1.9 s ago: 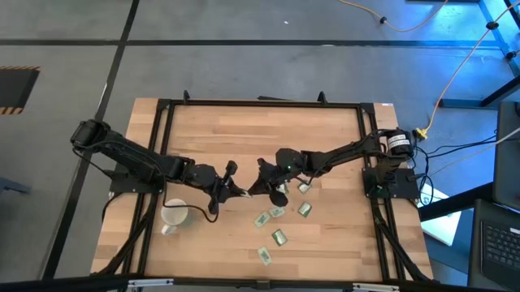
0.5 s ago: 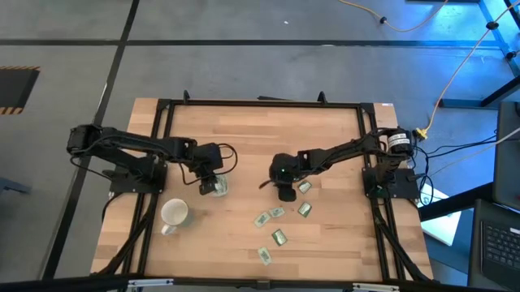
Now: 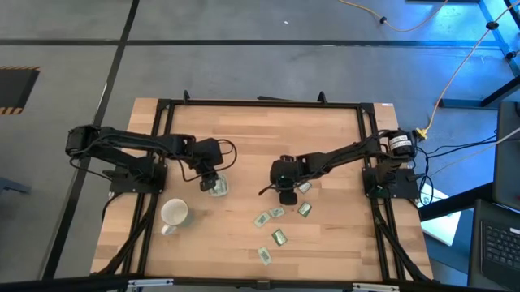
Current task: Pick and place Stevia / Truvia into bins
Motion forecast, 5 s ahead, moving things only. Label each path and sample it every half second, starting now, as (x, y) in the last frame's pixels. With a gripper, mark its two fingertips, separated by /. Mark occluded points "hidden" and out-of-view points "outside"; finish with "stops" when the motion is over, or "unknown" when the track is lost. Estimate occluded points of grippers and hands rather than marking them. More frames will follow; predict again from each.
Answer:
green sweetener packet: hidden hidden hidden hidden hidden hidden (247, 205) (245, 206) (245, 207) (244, 205) (235, 197)
robot's left gripper: (217, 176)/(218, 179) (222, 174)/(222, 177) (222, 174)/(222, 177) (222, 174)/(222, 177) (231, 171)/(231, 174) (244, 178)/(241, 183) (250, 194)/(245, 199) (246, 204)/(242, 208) (246, 203)/(246, 203) (246, 203)/(246, 203) (239, 192)/(239, 192)
robot's right gripper: (277, 189)/(277, 182) (283, 195)/(283, 189) (284, 197)/(285, 191) (284, 196)/(284, 192) (281, 195)/(281, 193) (259, 201)/(259, 199) (251, 213)/(250, 211) (249, 213)/(248, 211) (249, 213)/(248, 211) (249, 213)/(247, 209) (262, 199)/(260, 190)

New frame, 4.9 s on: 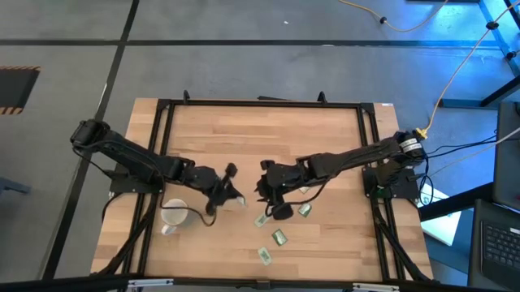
green sweetener packet: (240, 200) (214, 187) stops
green sweetener packet: (305, 187) (305, 187) (305, 187) (305, 187) (305, 187) hidden hidden hidden (256, 195) (245, 194) (241, 194)
robot's left gripper: (243, 197)/(243, 197) (218, 185)/(218, 185) (212, 186)/(212, 186) (212, 181)/(212, 183) (217, 169)/(217, 172) (223, 159)/(222, 162) (222, 159)/(222, 162) (222, 159)/(222, 162) (228, 165)/(227, 169) (236, 180)/(233, 187) (246, 185)/(243, 192)
robot's right gripper: (258, 202)/(256, 193) (265, 189)/(264, 180) (264, 187)/(263, 179) (269, 188)/(268, 179) (291, 191)/(291, 183) (300, 194)/(301, 186) (301, 191)/(301, 187) (300, 188)/(300, 188) (254, 198)/(254, 197) (240, 196)/(240, 196) (241, 196)/(240, 195)

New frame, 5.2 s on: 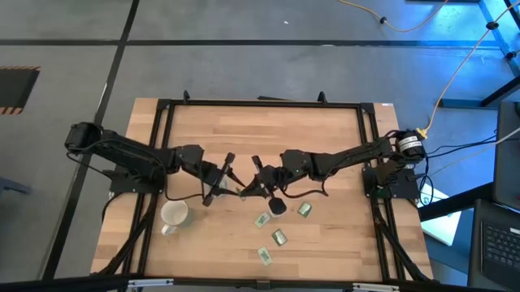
green sweetener packet: (241, 194) (240, 193) (241, 193) (241, 193) (220, 184) stops
robot's left gripper: (246, 188)/(242, 196) (243, 195)/(241, 200) (243, 193)/(243, 194) (243, 194)/(242, 195) (222, 187)/(222, 187) (215, 186)/(215, 187) (213, 181)/(214, 184) (220, 173)/(220, 176) (220, 165)/(220, 169) stops
robot's right gripper: (241, 196)/(241, 195) (240, 192)/(240, 192) (241, 193)/(240, 192) (252, 193)/(249, 186) (262, 197)/(259, 190) (261, 198)/(258, 192) (262, 199)/(260, 192) (279, 207)/(278, 201) (298, 213)/(299, 207) (309, 209)/(310, 205) (308, 208)/(309, 205)

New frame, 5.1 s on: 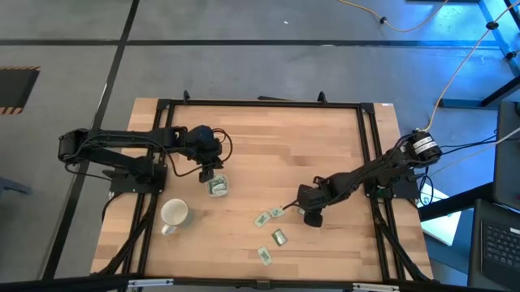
green sweetener packet: (305, 209) (305, 209) hidden (255, 188) (250, 181) (247, 175) (247, 175) (240, 178) (225, 184) (219, 185) (219, 186)
robot's left gripper: (223, 164)/(223, 167) (223, 165)/(223, 167) (225, 164)/(225, 167) (238, 168)/(236, 173) (245, 177)/(243, 185) (248, 175)/(247, 183) (249, 174)/(248, 178) (248, 176)/(247, 177) (217, 185)/(217, 185) stops
robot's right gripper: (308, 208)/(309, 205) (309, 205)/(309, 205) (295, 201)/(295, 201) (267, 186)/(267, 186) (252, 173)/(252, 173) (253, 173)/(253, 173) (254, 174)/(254, 174) (255, 177)/(256, 172) (262, 176)/(263, 168) stops

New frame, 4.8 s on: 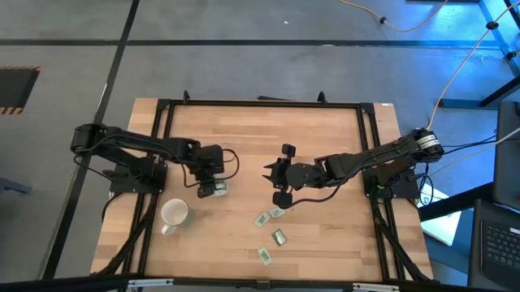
green sweetener packet: (276, 212) (276, 212) (276, 212) (276, 212) (276, 212) (276, 212) (275, 212) (269, 191) (253, 190) (252, 190) (242, 188)
robot's left gripper: (215, 187)/(216, 188) (215, 170)/(216, 174) (222, 159)/(223, 163) (224, 159)/(225, 162) (224, 159)/(224, 162) (224, 159)/(224, 162) (224, 159)/(225, 162) (238, 164)/(237, 169) (250, 187)/(246, 194) (253, 189)/(250, 194) (248, 191)/(248, 192)
robot's right gripper: (263, 176)/(264, 169) (271, 184)/(272, 176) (276, 202)/(275, 195) (273, 219)/(272, 212) (273, 221)/(272, 214) (275, 220)/(275, 213) (275, 215)/(275, 215) (266, 194)/(266, 194) (251, 190)/(251, 190) (251, 192)/(251, 192) (260, 195)/(260, 188)

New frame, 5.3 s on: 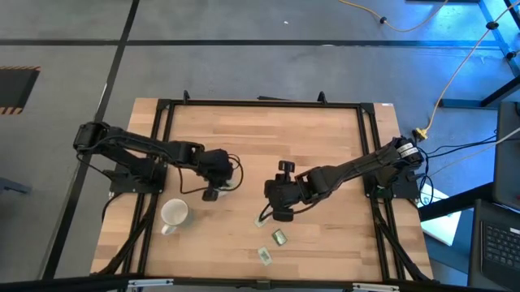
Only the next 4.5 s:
green sweetener packet: (228, 183) (224, 185) (219, 187) stops
green sweetener packet: (262, 219) (262, 219) (262, 219) (262, 219) (262, 219) (262, 219) (262, 219) (262, 219) (262, 220) (260, 201)
robot's left gripper: (229, 186)/(229, 186) (223, 184)/(223, 184) (212, 186)/(212, 186) (212, 188)/(212, 188) (211, 190)/(211, 190) (208, 186)/(206, 190) (220, 180)/(219, 185) (226, 180)/(225, 185) (227, 179)/(226, 184) (233, 177)/(233, 182)
robot's right gripper: (271, 194)/(272, 186) (272, 194)/(273, 186) (269, 195)/(271, 186) (268, 195)/(269, 186) (268, 195)/(269, 186) (267, 197)/(268, 188) (266, 217)/(265, 209) (266, 220)/(265, 215) (266, 218)/(265, 216) (262, 198)/(262, 198)

